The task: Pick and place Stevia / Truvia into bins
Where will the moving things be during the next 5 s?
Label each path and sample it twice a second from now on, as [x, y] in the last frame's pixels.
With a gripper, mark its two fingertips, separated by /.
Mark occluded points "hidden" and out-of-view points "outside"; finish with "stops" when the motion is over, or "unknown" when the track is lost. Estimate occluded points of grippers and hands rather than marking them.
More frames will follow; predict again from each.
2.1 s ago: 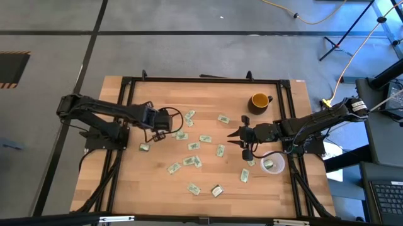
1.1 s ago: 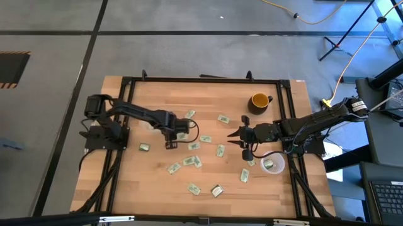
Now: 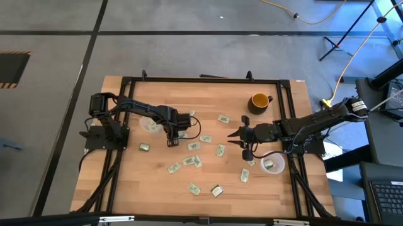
light green sweetener packet: [178, 132] [178, 132] hidden hidden [167, 130] hidden hidden hidden hidden hidden hidden
robot's left gripper: [173, 133]/[173, 136] [174, 133]/[174, 135] [170, 131]/[170, 133] [167, 121]/[167, 123] [154, 118]/[155, 121] [168, 119]/[169, 125] [169, 126]/[168, 133] [167, 129]/[167, 133] [167, 131]/[167, 132] [169, 128]/[169, 129] [162, 124]/[162, 124]

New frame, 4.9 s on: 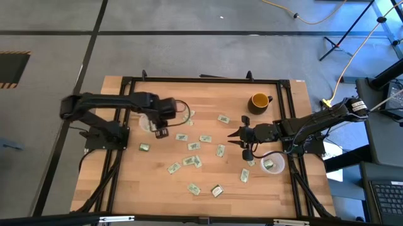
robot's left gripper: [165, 125]/[166, 126] [151, 122]/[152, 123] [149, 122]/[150, 124] [149, 121]/[151, 124] [150, 120]/[152, 125] [176, 121]/[176, 128] [182, 130]/[181, 137] [182, 135]/[181, 141] [180, 136]/[180, 141] [180, 136]/[179, 140] [173, 130]/[173, 133]

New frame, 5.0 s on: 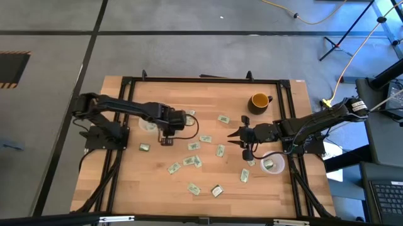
robot's left gripper: [173, 130]/[173, 133] [151, 121]/[152, 123] [152, 119]/[153, 121] [151, 120]/[153, 122] [148, 123]/[149, 125] [146, 120]/[149, 126] [145, 129]/[148, 134] [143, 140]/[146, 147] [143, 146]/[146, 152] stops

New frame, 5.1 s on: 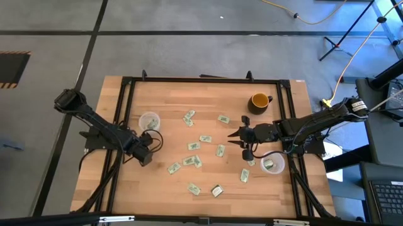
robot's left gripper: [143, 149]/[144, 152] [146, 151]/[147, 153] [172, 153]/[172, 156] [185, 154]/[185, 156] [186, 152]/[186, 155] [186, 155]/[185, 157] [186, 156]/[186, 158] [188, 156]/[187, 158] stops
robot's right gripper: [228, 142]/[228, 137] [227, 141]/[227, 137] [215, 146]/[214, 142] [202, 151]/[201, 146] [198, 152]/[197, 147] [191, 157]/[189, 153] [190, 161]/[188, 157] [189, 160]/[187, 156] [189, 158]/[187, 154] stops

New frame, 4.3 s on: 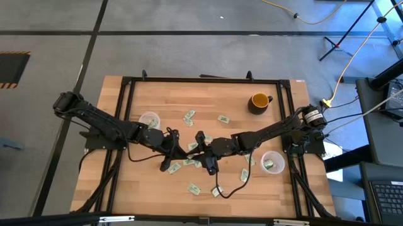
dark green and white sweetener packet: [190, 156] [192, 156] [194, 157] hidden hidden hidden hidden hidden hidden [269, 164] [269, 164]
robot's left gripper: [188, 156]/[187, 158] [188, 156]/[187, 158] [189, 151]/[188, 155] [185, 136]/[185, 141] [185, 136]/[185, 141] [185, 136]/[185, 141] [185, 136]/[185, 141] [185, 137]/[185, 141] [188, 136]/[189, 140] [190, 125]/[191, 129] [188, 115]/[189, 120]
robot's right gripper: [189, 158]/[187, 154] [189, 157]/[188, 156] [191, 156]/[191, 156] [218, 150]/[218, 150] [265, 154]/[265, 154] [272, 161]/[273, 160] [271, 161]/[272, 161] [269, 164]/[273, 161] [245, 151]/[248, 146] [235, 144]/[236, 139] [236, 140]/[237, 135]

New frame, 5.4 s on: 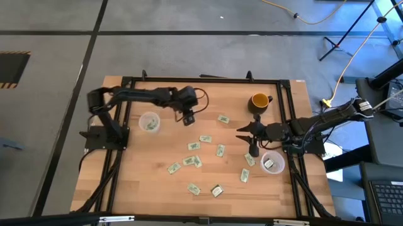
robot's left gripper: [191, 110]/[193, 115] [191, 111]/[193, 115] [189, 112]/[191, 116] [189, 113]/[190, 114] [182, 112]/[183, 113] [162, 115]/[163, 117] [151, 122]/[152, 124] [151, 119]/[153, 122] [181, 116]/[182, 121] [192, 118]/[191, 125] [188, 118]/[188, 125]

